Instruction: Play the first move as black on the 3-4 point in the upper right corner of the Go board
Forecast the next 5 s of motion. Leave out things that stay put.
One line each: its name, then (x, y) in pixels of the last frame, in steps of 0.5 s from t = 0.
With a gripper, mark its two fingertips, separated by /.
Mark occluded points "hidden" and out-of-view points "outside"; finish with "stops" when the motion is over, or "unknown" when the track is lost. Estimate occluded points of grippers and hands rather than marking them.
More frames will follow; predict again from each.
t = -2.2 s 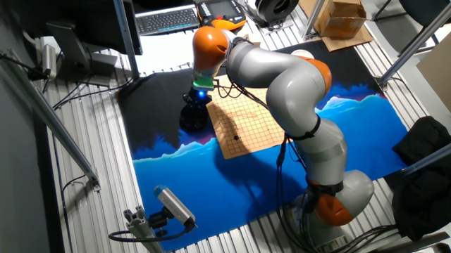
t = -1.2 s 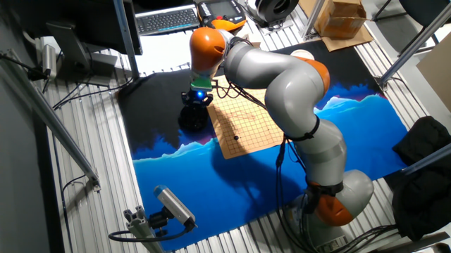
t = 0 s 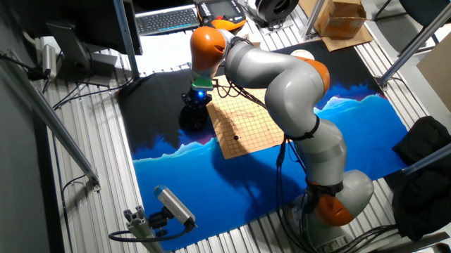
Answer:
gripper: (192, 108)/(196, 109) (192, 107)/(194, 107) (192, 107)/(194, 107) (192, 107)/(194, 107) (193, 109)/(195, 109) (194, 114)/(196, 114) (193, 118)/(195, 118) (192, 116)/(198, 117) (195, 112)/(201, 113) (196, 111)/(202, 111) (197, 109)/(203, 110)

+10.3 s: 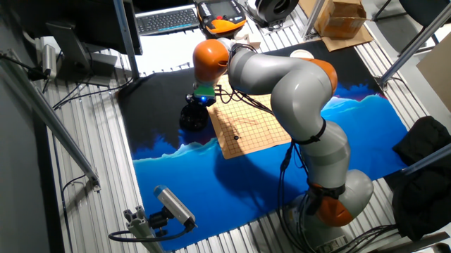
black Go stone: (198, 114) (198, 114) (198, 112) (199, 110) (202, 108) stops

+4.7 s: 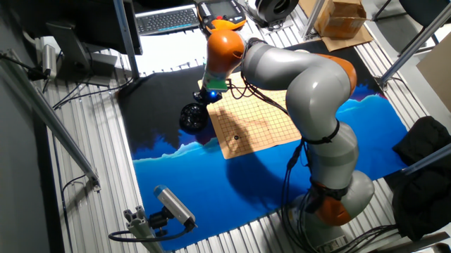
black Go stone: (202, 107) (204, 104) (206, 95) (205, 95) (205, 95) (207, 92) (209, 87) (212, 86) stops
gripper: (203, 105)/(204, 105) (204, 102)/(205, 102) (205, 95)/(206, 95) (204, 94)/(205, 94) (204, 94)/(205, 94) (206, 91)/(207, 91) (208, 87)/(209, 87) (210, 85)/(211, 85) (212, 85)/(213, 85) stops

